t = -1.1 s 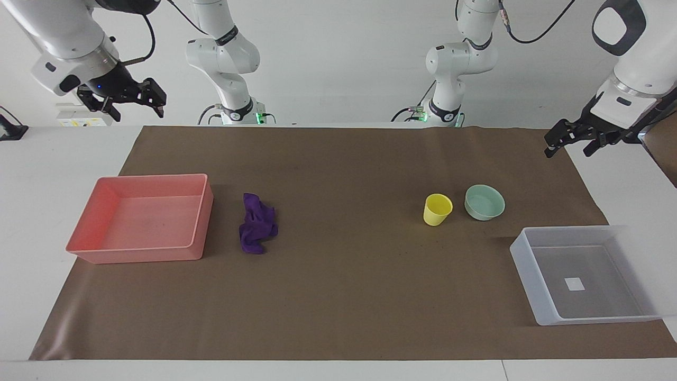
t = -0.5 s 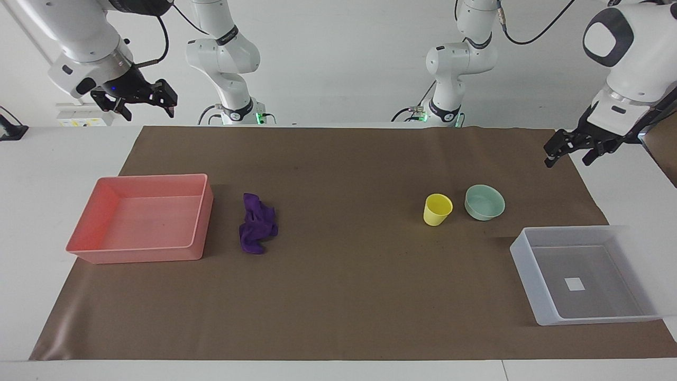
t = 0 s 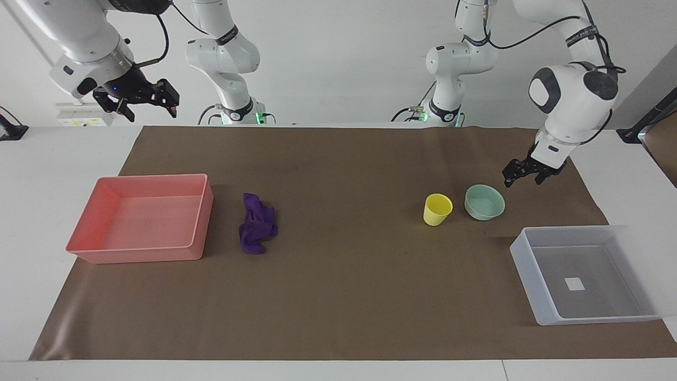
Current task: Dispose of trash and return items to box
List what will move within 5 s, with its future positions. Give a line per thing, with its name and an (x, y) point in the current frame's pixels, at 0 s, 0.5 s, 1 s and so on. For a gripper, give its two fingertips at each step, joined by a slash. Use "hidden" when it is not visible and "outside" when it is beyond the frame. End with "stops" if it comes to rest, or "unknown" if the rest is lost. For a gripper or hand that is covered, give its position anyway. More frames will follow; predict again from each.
green bowl: (484, 202) (484, 203) (500, 198) (550, 203) (595, 261) (596, 290) (591, 295) stops
purple cloth: (257, 223) (257, 223) (257, 223) (257, 223) (257, 224) (257, 226) (253, 223) (241, 209) (166, 187) (143, 196) (156, 213)
robot's left gripper: (501, 190)/(528, 187) (486, 211)/(501, 209) (506, 196)/(507, 196) (568, 198)/(569, 197) (612, 262)/(612, 262) (607, 290)/(609, 289) (605, 295)/(631, 285) (596, 219)/(630, 210) (519, 197)/(553, 191) (460, 202)/(491, 198) (445, 206)/(471, 203)
robot's right gripper: (135, 120)/(174, 116) (134, 122)/(173, 118) (150, 147)/(189, 142) (217, 192)/(251, 186) (236, 209)/(267, 203) (246, 217)/(272, 211) (250, 217)/(256, 216) (237, 198)/(240, 198) (158, 165)/(162, 165) (136, 181)/(139, 181) (153, 201)/(158, 201)

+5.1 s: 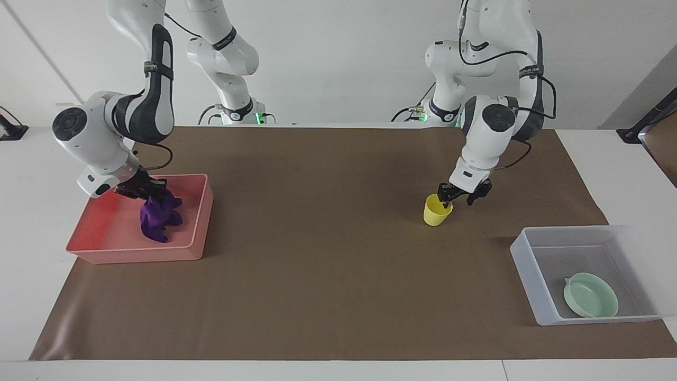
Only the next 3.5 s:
yellow cup: (437, 210) (432, 210) (519, 217) (591, 255) (590, 279) (594, 285) stops
robot's left gripper: (445, 207)/(468, 205) (442, 209)/(443, 209) (536, 212)/(536, 212) (602, 250)/(602, 250) (597, 273)/(598, 273) (592, 279)/(599, 271) (579, 243)/(601, 229) (532, 169)/(565, 164)
robot's right gripper: (152, 201)/(160, 200) (135, 192)/(169, 188) (151, 168)/(186, 165) (153, 146)/(189, 144) (148, 123)/(186, 120) (153, 119)/(190, 116) (154, 118)/(190, 115) (148, 120)/(185, 118)

